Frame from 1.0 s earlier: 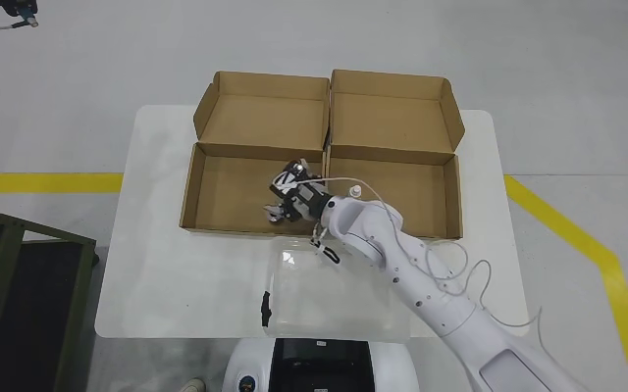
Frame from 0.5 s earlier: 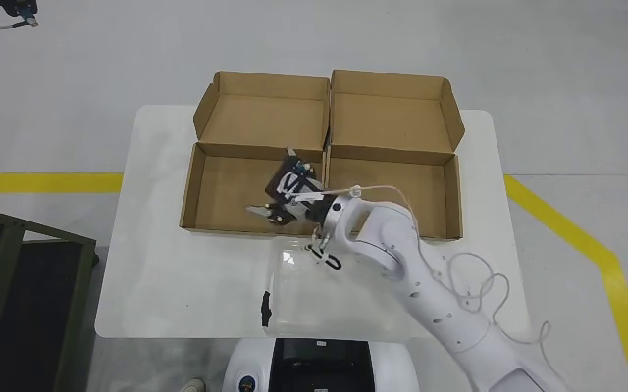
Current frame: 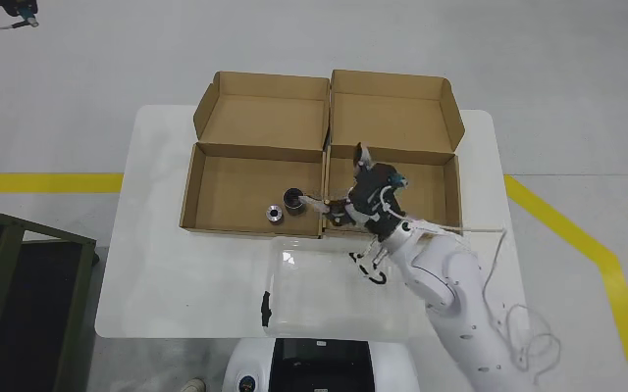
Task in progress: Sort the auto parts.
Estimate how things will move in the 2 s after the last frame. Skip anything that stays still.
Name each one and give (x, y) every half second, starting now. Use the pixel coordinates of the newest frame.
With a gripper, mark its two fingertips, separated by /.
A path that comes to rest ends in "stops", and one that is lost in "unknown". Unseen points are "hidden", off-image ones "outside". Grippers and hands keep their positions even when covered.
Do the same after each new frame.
robot's right gripper: (299, 200)/(352, 147) (387, 201)/(449, 164) (439, 220)/(508, 197) (444, 221)/(514, 198) (444, 221)/(514, 198)

